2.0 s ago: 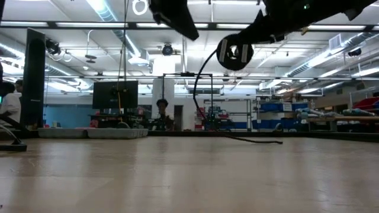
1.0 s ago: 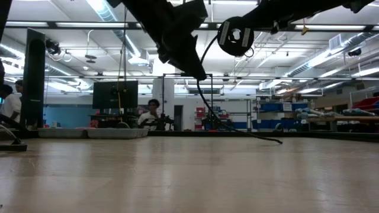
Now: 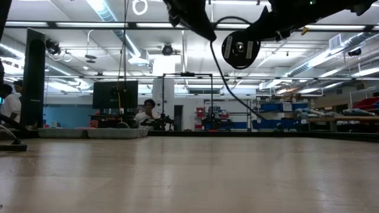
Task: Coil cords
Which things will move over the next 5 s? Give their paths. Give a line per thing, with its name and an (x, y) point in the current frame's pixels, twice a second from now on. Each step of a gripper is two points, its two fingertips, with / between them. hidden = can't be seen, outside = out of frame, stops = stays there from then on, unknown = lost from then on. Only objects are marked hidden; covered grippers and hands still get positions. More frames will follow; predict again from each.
black cord spool: (240, 50) (237, 48) (239, 51) (243, 54) (248, 44) (253, 34) (261, 26) (261, 44) (258, 67) (260, 47) (265, 35)
black cord: (233, 71) (229, 93) (211, 86) (192, 68) (212, 80) (232, 93) (227, 90) (214, 52) (227, 30) (232, 47) (223, 61)
robot's left gripper: (215, 38)/(215, 38) (224, 55)/(224, 55) (169, 80)/(169, 80) (180, 26)/(180, 26) outside (223, 67)/(223, 67) (192, 78)/(192, 78) (186, 13)/(186, 13) outside outside (196, 44)/(196, 44)
robot's right gripper: (237, 39)/(237, 39) (234, 38)/(234, 38) (236, 35)/(236, 35) (238, 48)/(238, 48) (237, 55)/(237, 55) (242, 46)/(242, 46) (264, 6)/(264, 6) (258, 36)/(258, 36) (253, 65)/(253, 65) (257, 37)/(257, 37) (268, 13)/(268, 13)

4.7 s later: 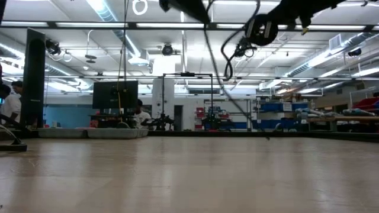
black cord spool: (261, 30) (268, 39) (265, 74) (273, 95) (281, 83) (278, 62) (266, 41) (255, 20) (256, 8) (269, 14) (281, 46)
black cord: (231, 60) (218, 62) (211, 52) (217, 53) (226, 44) (235, 39) (246, 45) (244, 64) (232, 75) (215, 60) (210, 44)
robot's left gripper: (208, 26)/(208, 26) (195, 36)/(195, 36) (191, 7)/(191, 7) outside outside outside outside (215, 29)/(215, 29) (205, 61)/(205, 61) (184, 35)/(184, 35) (182, 2)/(182, 2)
robot's right gripper: (262, 19)/(262, 19) (267, 28)/(267, 28) (259, 65)/(259, 65) (264, 87)/(264, 87) (271, 76)/(271, 76) (270, 51)/(270, 51) (264, 32)/(264, 32) (256, 5)/(256, 5) outside outside (277, 33)/(277, 33)

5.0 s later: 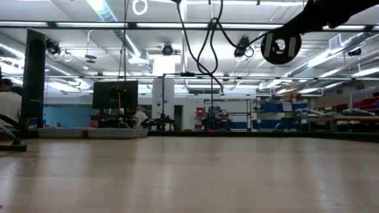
black cord spool: (281, 46) (279, 59) (268, 57) (254, 18) hidden (259, 0) (269, 22) (278, 45) (268, 32) (251, 13) (242, 1)
black cord: (210, 44) (230, 34) (250, 50) (258, 47) (251, 62) (226, 66) (220, 69) (223, 86) (242, 123) (246, 125) (242, 121)
robot's left gripper: (182, 2)/(182, 2) outside outside outside (222, 36)/(222, 36) (199, 44)/(199, 44) (184, 11)/(184, 11) (185, 6)/(187, 5) outside (218, 2)/outside (229, 22)/(233, 17)
robot's right gripper: (277, 33)/(277, 33) (276, 50)/(276, 50) (268, 48)/(268, 48) (255, 4)/(255, 4) outside outside (279, 11)/(279, 11) (275, 32)/(275, 32) (267, 23)/(267, 23) outside outside

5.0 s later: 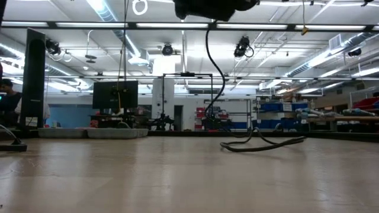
black cord spool: (242, 1) (244, 0) (250, 2) (249, 4) (248, 6) (244, 10) hidden hidden hidden hidden hidden
robot's left gripper: (229, 22)/(233, 17) (227, 28)/(232, 26) (233, 18)/(237, 16) (236, 15)/(240, 13) (239, 8)/(241, 7) (235, 14)/(235, 14) (220, 33)/(220, 33) outside outside outside outside
robot's right gripper: outside outside outside outside outside outside (249, 8)/(249, 8) (245, 31)/(240, 34) (240, 18)/(234, 23) (236, 31)/(231, 35) (238, 55)/(235, 57)

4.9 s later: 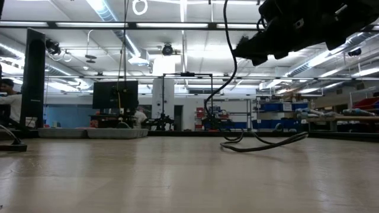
black cord spool: hidden hidden hidden hidden (236, 0) (221, 9) (199, 11) (194, 6) (199, 7) (209, 33) (208, 48)
black cord: (245, 117) (245, 115) (245, 115) (245, 114) (248, 114) (251, 109) (249, 118) (242, 129) (234, 123) (238, 126) (241, 126)
robot's left gripper: outside outside outside outside outside (208, 23)/(208, 23) (188, 6)/(188, 6) (180, 5)/(180, 5) (187, 10)/(187, 10) (205, 39)/(205, 39) (198, 50)/(198, 50)
robot's right gripper: (238, 50)/(234, 53) (235, 46)/(231, 49) (232, 38)/(229, 42) (228, 44)/(227, 44) (230, 34)/(230, 34) (242, 17)/(242, 17) (277, 69)/(275, 72) (261, 14)/(257, 22) (237, 8)/(235, 15) (235, 56)/(237, 59) (239, 64)/(240, 68)

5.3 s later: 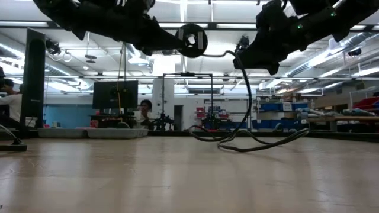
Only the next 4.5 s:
black cord spool: (191, 41) (191, 46) (197, 50) (202, 50) (207, 49) (212, 47) (215, 43) (219, 39) stops
robot's left gripper: (185, 45)/(185, 45) (185, 50)/(185, 50) (190, 55)/(190, 55) (198, 49)/(198, 49) (204, 50)/(204, 50) (202, 53)/(203, 51) (191, 46)/(191, 43) (202, 48)/(203, 45) (210, 50)/(211, 46) (214, 50)/(215, 46)
robot's right gripper: (234, 62)/(235, 66) (224, 61)/(225, 65) (213, 32)/(214, 36) (212, 30)/(212, 34) (206, 40)/(206, 40) (208, 44)/(208, 44) (214, 39)/(214, 40) (219, 32)/(219, 32) stops

